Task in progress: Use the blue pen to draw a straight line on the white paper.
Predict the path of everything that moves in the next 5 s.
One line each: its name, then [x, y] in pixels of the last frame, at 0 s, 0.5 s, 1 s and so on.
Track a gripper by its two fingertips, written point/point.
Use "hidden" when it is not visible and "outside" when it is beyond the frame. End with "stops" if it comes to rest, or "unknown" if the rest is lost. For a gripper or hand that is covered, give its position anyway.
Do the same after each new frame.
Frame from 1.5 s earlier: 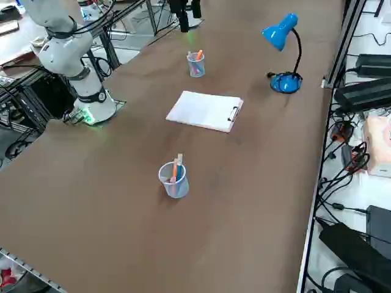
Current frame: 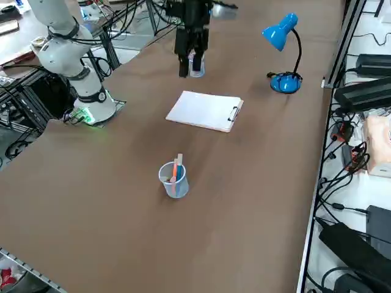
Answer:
gripper: [182, 75]/[196, 70] [183, 122]/[199, 114] [181, 146]/[195, 138] [181, 154]/[194, 146] [178, 159]/[190, 151] [174, 163]/[186, 156] [174, 165]/[185, 158] [174, 166]/[185, 159] [175, 166]/[184, 160] stops

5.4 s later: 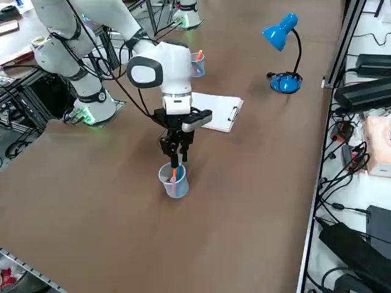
blue pen: [179, 173] [179, 173] [179, 173] [179, 172] [179, 172] [180, 171] [180, 167] [180, 164] [177, 136] [178, 112] [183, 94]
gripper: [176, 167]/[183, 162] [176, 167]/[183, 163] [176, 167]/[183, 163] [177, 167]/[183, 163] [178, 166]/[182, 164] [179, 166]/[182, 164] [182, 163]/[185, 162] [177, 155]/[181, 154] [173, 130]/[177, 129] [173, 96]/[177, 94] [178, 70]/[181, 68]

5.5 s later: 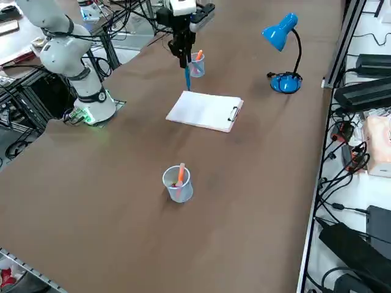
blue pen: [188, 76] [188, 81] [189, 87] [189, 93] [187, 97] [187, 101] [190, 104] [193, 104] [195, 103] [196, 101] [198, 99]
gripper: [185, 66]/[187, 64] [187, 71]/[189, 69] [190, 80]/[191, 77] [188, 85]/[190, 83] [186, 91]/[188, 89] [186, 96]/[187, 94] [190, 98]/[192, 96] [193, 98]/[195, 96] [194, 97]/[196, 95] [197, 93]/[198, 91] [200, 89]/[201, 87]

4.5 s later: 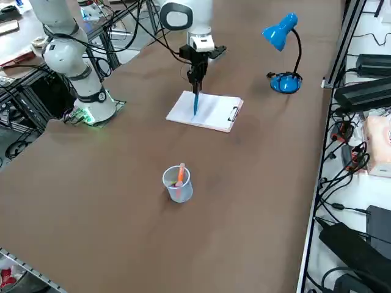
blue pen: [196, 101] [198, 99] [201, 97] [203, 94] [205, 90] [203, 80] [202, 70] [197, 79] [191, 95] [186, 118] [184, 143]
gripper: [197, 93]/[198, 91] [200, 89]/[201, 87] [202, 87]/[204, 85] [204, 84]/[206, 83] [206, 81]/[208, 79] [206, 72]/[208, 71] [204, 59]/[206, 58] [199, 62]/[201, 61] [192, 78]/[193, 76] [186, 103]/[187, 100] [183, 132]/[184, 128]

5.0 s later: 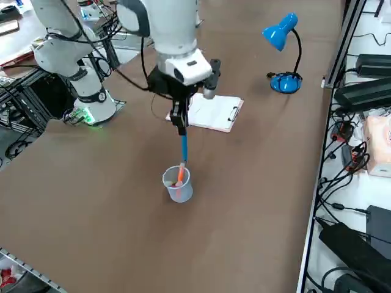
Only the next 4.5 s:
blue pen: [184, 143] [181, 153] [180, 162] [181, 169] [182, 171] [182, 173] stops
gripper: [183, 132]/[184, 128] [176, 145]/[177, 141] [177, 152]/[178, 148] [179, 157]/[179, 153] [179, 162]/[180, 156] [181, 165]/[183, 151] [189, 156]/[192, 132] [201, 110]/[205, 88] [197, 61]/[203, 43] [188, 44]/[198, 27]

